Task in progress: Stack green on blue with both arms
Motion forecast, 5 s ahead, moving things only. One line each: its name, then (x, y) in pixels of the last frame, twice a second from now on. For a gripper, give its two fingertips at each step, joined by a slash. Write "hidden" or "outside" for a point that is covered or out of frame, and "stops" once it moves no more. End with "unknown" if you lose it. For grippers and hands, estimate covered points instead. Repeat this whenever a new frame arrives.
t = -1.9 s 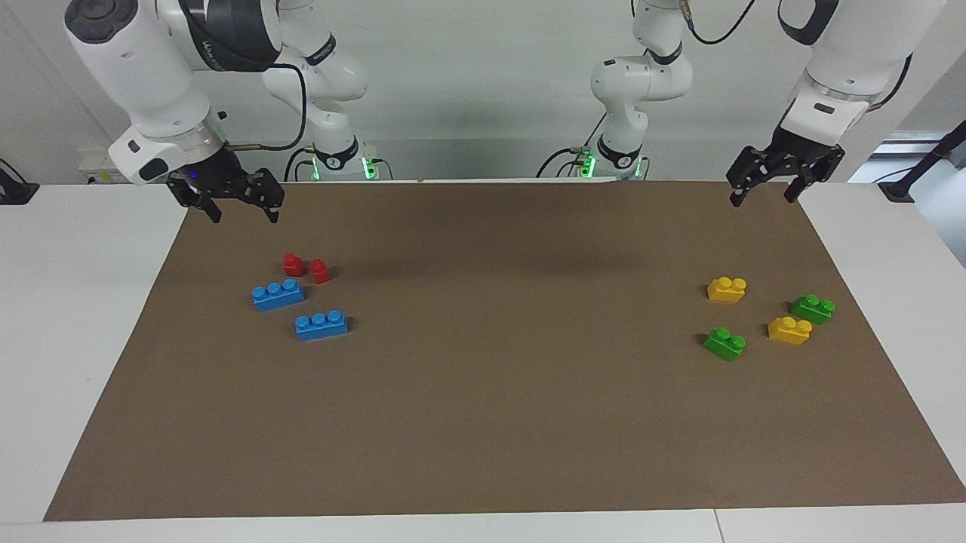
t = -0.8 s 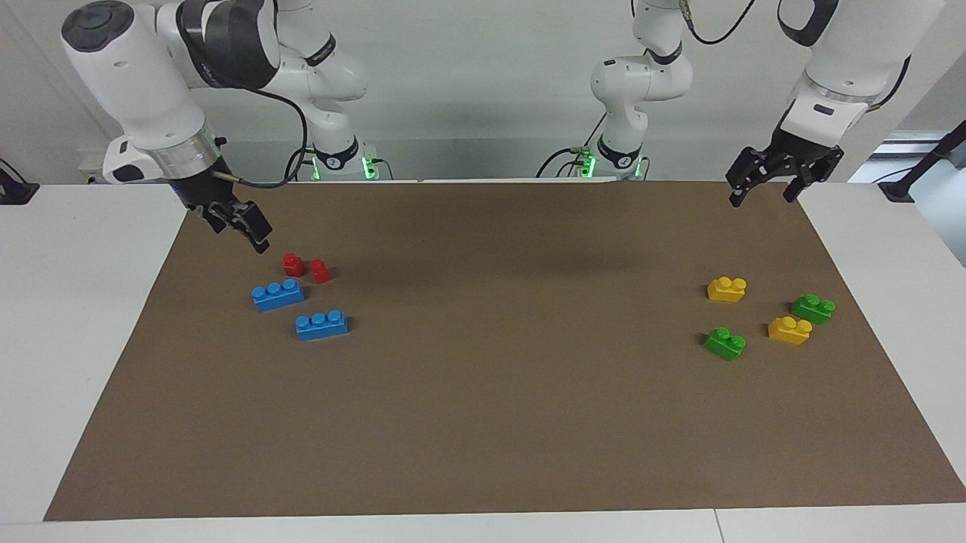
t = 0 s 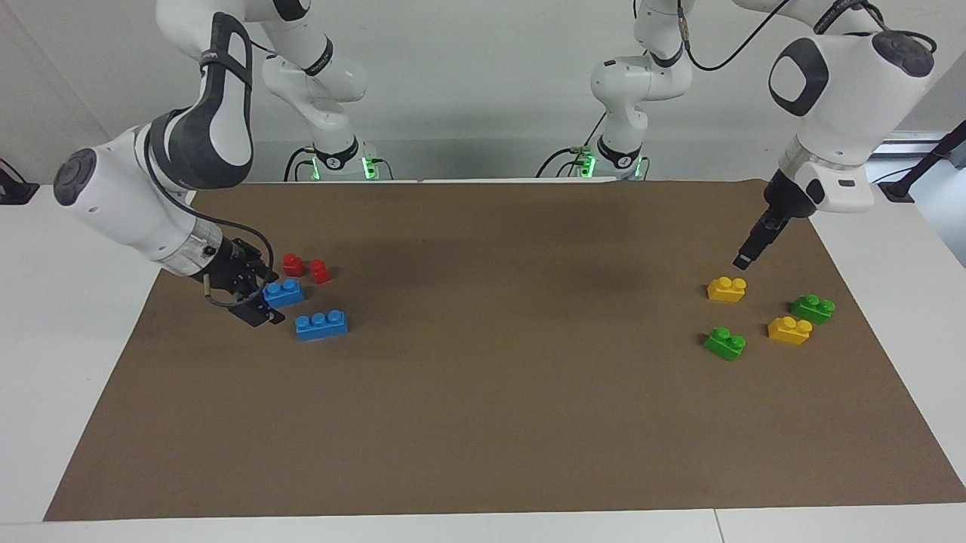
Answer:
long blue brick: (321, 326) (321, 326) (321, 326) (321, 326) (321, 326) (321, 326) (321, 326) (321, 325) (348, 324) (451, 312) (533, 299)
green brick: (724, 344) (724, 344) (724, 344) (725, 344) (726, 344) (722, 347) (721, 347) (720, 327) (700, 279) (691, 263) (661, 259)
robot's left gripper: (743, 263)/(763, 237) (746, 321)/(757, 290) (738, 354)/(745, 320) (745, 367)/(749, 333) (742, 371)/(746, 338) (735, 370)/(739, 339) (735, 363)/(737, 350) (740, 346)/(742, 333) (717, 290)/(716, 275) (707, 274)/(705, 260) (681, 271)/(676, 256)
robot's right gripper: (276, 281)/(281, 318) (283, 301)/(288, 339) (292, 312)/(296, 351) (300, 313)/(304, 350) (308, 314)/(312, 350) (313, 318)/(316, 347) (310, 323)/(311, 342) (308, 326)/(309, 339) (314, 329)/(316, 342) (442, 311)/(444, 326) (512, 298)/(514, 311)

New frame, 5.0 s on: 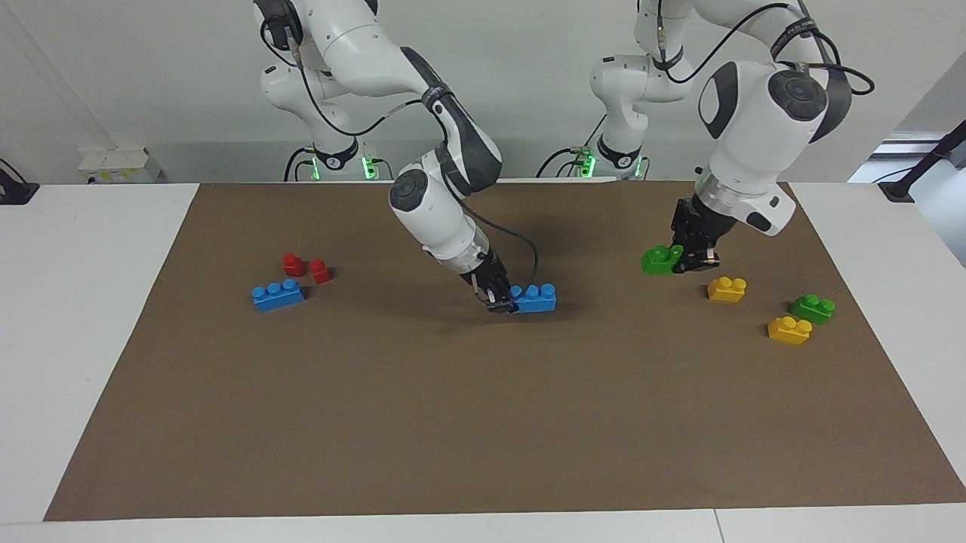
green brick: (661, 259) (601, 266) (563, 278) (548, 289) (541, 296) stops
robot's left gripper: (681, 271)/(676, 256) (610, 276)/(604, 263) (577, 284)/(572, 272) (560, 299)/(555, 287) (555, 305)/(551, 293) (553, 309)/(549, 297) (553, 315)/(551, 297) (610, 319)/(608, 286) (658, 313)/(674, 282) (693, 305)/(728, 284) (724, 266)/(772, 257)
robot's right gripper: (512, 298)/(514, 311) (520, 303)/(521, 316) (515, 307)/(515, 320) (516, 308)/(516, 320) (516, 308)/(516, 320) (515, 308)/(515, 320) (516, 308)/(515, 320) (512, 305)/(510, 327) (475, 311)/(471, 348) (378, 307)/(385, 342) (296, 268)/(328, 287)

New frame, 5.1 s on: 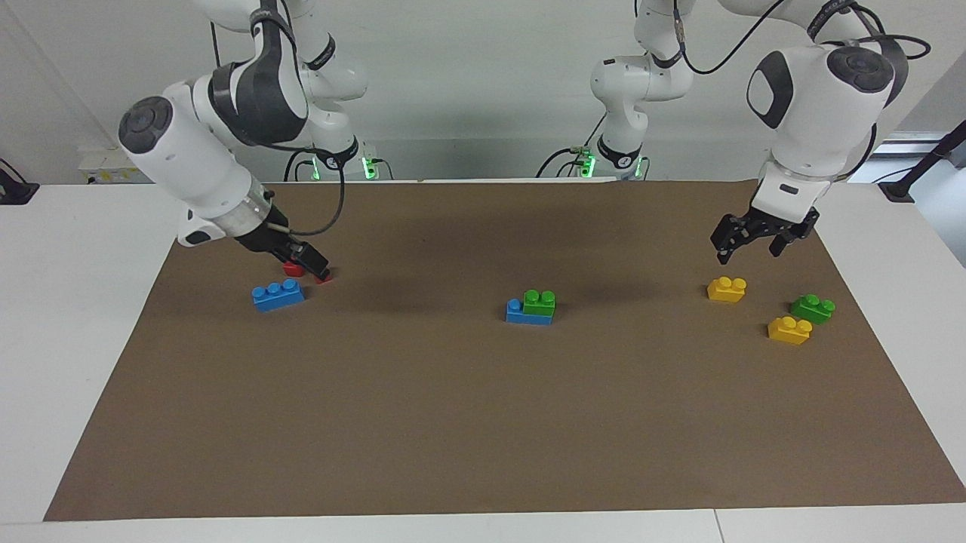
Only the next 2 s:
robot's left gripper: (726, 258)/(774, 250) (730, 217)/(781, 212) stops
robot's right gripper: (289, 259)/(324, 275) (247, 210)/(298, 210) (234, 213)/(287, 212) stops

